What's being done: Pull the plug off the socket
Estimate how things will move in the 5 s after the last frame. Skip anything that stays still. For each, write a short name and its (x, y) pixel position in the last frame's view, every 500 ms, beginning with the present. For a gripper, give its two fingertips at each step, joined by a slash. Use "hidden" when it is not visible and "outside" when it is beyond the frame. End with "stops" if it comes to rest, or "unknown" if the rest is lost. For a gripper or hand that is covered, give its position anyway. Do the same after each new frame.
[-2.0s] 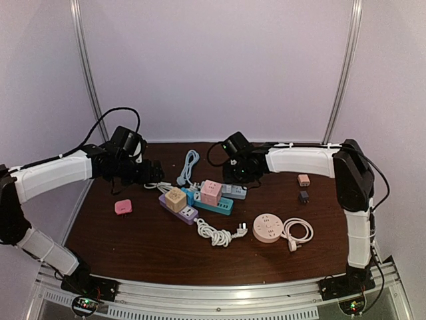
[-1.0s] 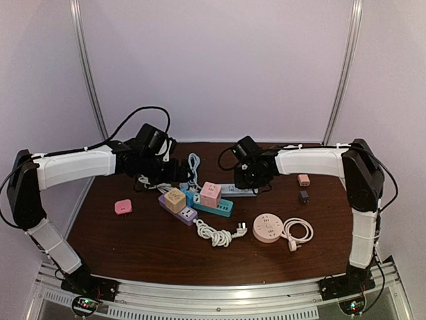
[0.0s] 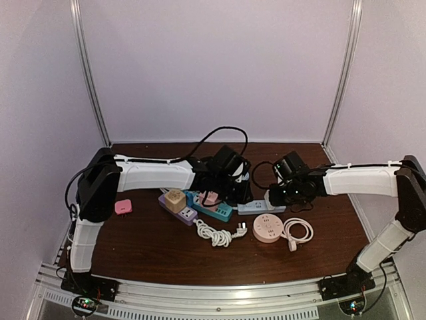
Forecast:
white plug adapter: (270, 200) (264, 198) (265, 196) (266, 196) (268, 195) (267, 197) (267, 196) (266, 195) (257, 181) (266, 165) (279, 171)
robot's left gripper: (248, 200)/(253, 200) (252, 200)/(255, 200) (252, 202)/(254, 202) (252, 201)/(254, 201) (253, 201)/(254, 201) (253, 202)/(254, 202) (252, 202)/(253, 202) (252, 202)/(253, 202) (251, 202)/(251, 202) (251, 201)/(253, 201) (239, 193)/(243, 194)
robot's right gripper: (270, 200)/(273, 200) (264, 198)/(267, 198) (264, 197)/(267, 198) (267, 196)/(270, 197) (267, 196)/(270, 197) (266, 196)/(269, 197) (267, 195)/(270, 197) (266, 193)/(269, 195) (260, 181)/(262, 183) (265, 164)/(268, 166) (281, 172)/(284, 172)

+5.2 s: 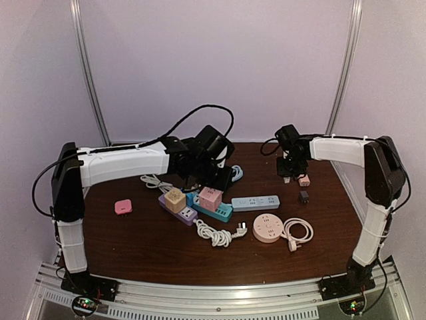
white plug adapter: (286, 177) (286, 182) (283, 185) hidden hidden (282, 185) stops
robot's left gripper: (227, 184)/(231, 185) (211, 189)/(220, 192) (205, 190)/(217, 194) (200, 189)/(217, 197) (203, 192)/(218, 199) (203, 192)/(218, 200) (204, 197)/(217, 204) (203, 195)/(217, 202) (202, 194)/(216, 199) stops
robot's right gripper: (285, 173)/(289, 173) (284, 179)/(290, 178) (272, 180)/(284, 179) (246, 184)/(256, 186) (227, 199)/(228, 199) (220, 210)/(220, 210) (220, 210)/(220, 210) (218, 207)/(218, 207) (217, 205)/(217, 205) stops

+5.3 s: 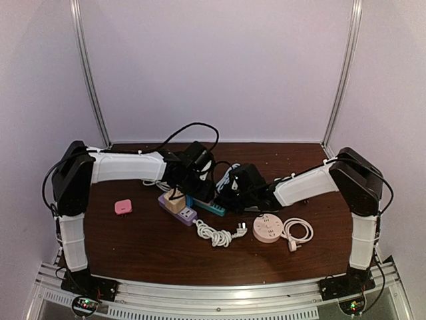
pink cube adapter: (205, 193) (206, 192) (214, 181) (196, 168) (147, 161) (118, 174) (122, 181) (120, 184) (118, 184) (113, 188) (111, 189)
robot's left gripper: (200, 192)/(214, 197) (201, 192)/(215, 197) (207, 183)/(222, 190) (202, 170)/(217, 175) (139, 166)/(152, 161) (114, 178)/(123, 168) (119, 186)/(126, 176) (116, 192)/(126, 180) (107, 191)/(121, 178) (103, 191)/(113, 183) (124, 179)/(139, 175)
robot's right gripper: (216, 204)/(216, 204) (216, 204)/(216, 204) (216, 204)/(216, 204) (216, 203)/(216, 203) (222, 198)/(223, 198) (222, 190)/(226, 190) (222, 192)/(227, 192) (222, 193)/(228, 193) stops

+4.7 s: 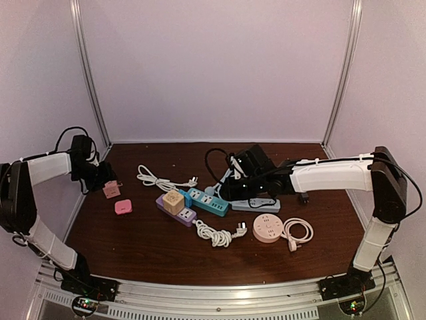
blue plug adapter: (185, 199) (185, 199) (185, 199) (185, 199) (186, 199) (182, 206) (180, 208) (180, 210) (180, 210) (181, 208) (187, 202)
beige cube adapter: (173, 202) (173, 202) (173, 202) (174, 203) (174, 203) (171, 211) (170, 214) (170, 215) (170, 215) (171, 215) (176, 215)
purple power strip: (176, 211) (176, 211) (176, 211) (176, 211) (177, 211) (174, 220) (174, 223) (174, 225) (174, 225) (175, 224) (179, 224)
robot's left gripper: (105, 186)/(117, 179) (141, 186)/(157, 186) (155, 198)/(171, 202) (163, 195)/(179, 203) (168, 198)/(181, 205) (163, 207)/(176, 214) (161, 212)/(174, 219) (161, 213)/(174, 220) (161, 213)/(174, 220) (162, 213)/(175, 219) (170, 214)/(183, 218)
robot's right gripper: (220, 194)/(225, 194) (216, 195)/(222, 194) (193, 196)/(203, 190) (189, 200)/(199, 192) (192, 206)/(201, 197) (188, 213)/(196, 203) (180, 222)/(188, 214) (181, 218)/(189, 210) (181, 216)/(186, 210) (181, 214)/(184, 212) (189, 211)/(192, 209)

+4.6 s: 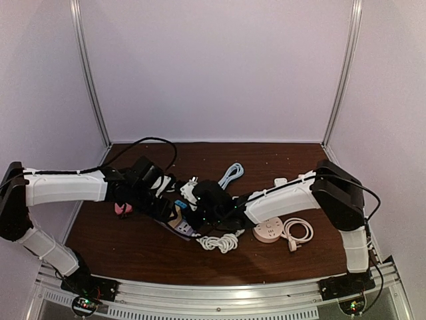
blue plug adapter: (182, 208) (189, 200) (205, 179) (245, 166) (256, 174) (257, 178) (257, 180) hidden hidden (257, 181) (257, 181)
robot's right gripper: (182, 214)/(185, 211) (190, 209)/(193, 207) (202, 183)/(205, 181) (257, 166)/(259, 167) (257, 174)/(260, 175) (258, 177)/(263, 180) (257, 172)/(269, 176) (222, 203)/(236, 195) (193, 232)/(206, 218) (185, 233)/(198, 219) (184, 232)/(196, 219)

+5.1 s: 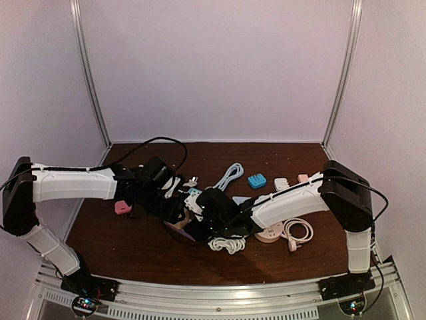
beige cube adapter: (178, 217) (179, 217) (179, 217) (172, 213) (170, 211) (171, 212) (177, 212) (181, 218) stops
robot's left gripper: (171, 214)/(184, 219) (171, 214)/(184, 220) (171, 214)/(184, 220) (163, 209)/(177, 215) (163, 208)/(177, 215) (167, 210)/(181, 219) (169, 210)/(183, 218) (175, 210)/(189, 218) (173, 216)/(187, 224) stops
robot's right gripper: (184, 232)/(196, 219) (188, 237)/(201, 223) (192, 238)/(201, 228) (186, 234)/(195, 224) (185, 234)/(194, 225) (188, 237)/(197, 228) (190, 237)/(200, 227) (198, 230)/(216, 219) (201, 211)/(202, 211) (197, 228)/(197, 228) (192, 230)/(192, 230)

